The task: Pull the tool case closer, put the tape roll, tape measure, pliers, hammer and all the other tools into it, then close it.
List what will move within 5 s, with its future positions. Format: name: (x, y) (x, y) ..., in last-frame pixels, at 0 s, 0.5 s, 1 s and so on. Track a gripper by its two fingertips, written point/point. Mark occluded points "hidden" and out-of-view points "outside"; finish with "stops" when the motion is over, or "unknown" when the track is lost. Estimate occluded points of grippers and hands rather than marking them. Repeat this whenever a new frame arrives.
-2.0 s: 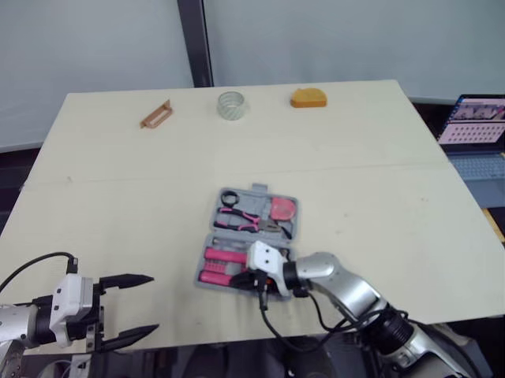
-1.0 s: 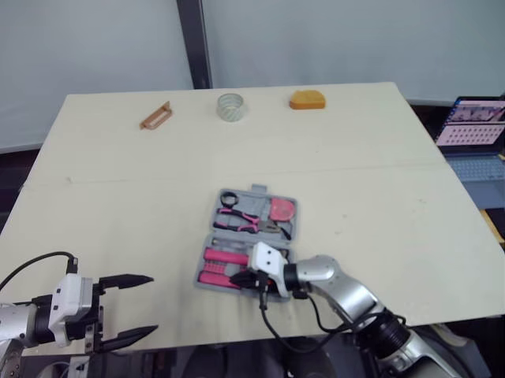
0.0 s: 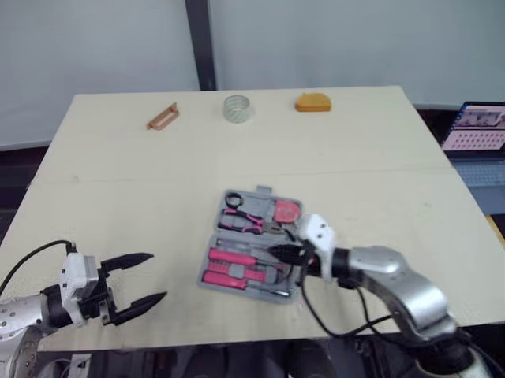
gray plastic tool case: (252, 246) (254, 246) (257, 247) (257, 247) (257, 247) (256, 247) (255, 246) (256, 247) (259, 250) (262, 259) (264, 266)
left gripper: (155, 255)/(167, 292) (150, 253)/(166, 287) (146, 251)/(166, 281) (151, 248)/(166, 270) (171, 235)/(177, 242) (200, 225)/(202, 227) (213, 230)/(214, 233) (219, 233)/(218, 236) (223, 235)/(222, 237) (226, 246)/(226, 248) (226, 257)/(225, 259)
right gripper: (267, 250)/(269, 248) (303, 257)/(305, 255) (339, 263)/(342, 261) (334, 269)/(354, 254) (334, 257)/(345, 249) (323, 247)/(325, 245) (316, 249)/(318, 247) (307, 250)/(309, 247) (297, 248)/(300, 246) (301, 257)/(303, 255) (301, 261)/(303, 259)

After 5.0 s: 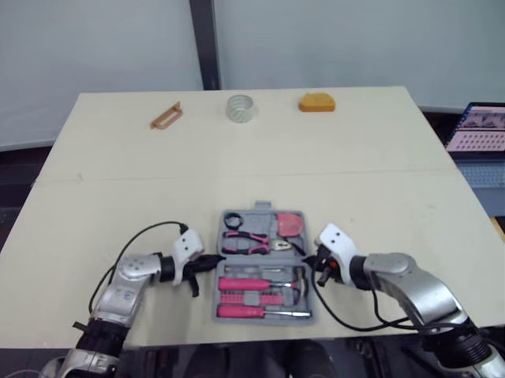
gray plastic tool case: (264, 266) (264, 273) (266, 278) (267, 280) (267, 280) (267, 281) (267, 281) (267, 281) (267, 281) (265, 281) (262, 282)
left gripper: (226, 257)/(225, 259) (225, 264)/(224, 266) (225, 269)/(225, 271) (224, 275)/(223, 278) (221, 284)/(221, 286) (219, 292)/(219, 295) (231, 304)/(231, 307) (238, 309)/(238, 312) stops
right gripper: (301, 261)/(303, 259) (301, 267)/(303, 265) (303, 270)/(305, 268) (306, 265)/(308, 263) (310, 254)/(312, 252) (313, 244)/(315, 241) (308, 236)/(312, 232) (298, 235)/(313, 226) (296, 225)/(303, 228) (286, 223)/(295, 227) (280, 231)/(289, 231)

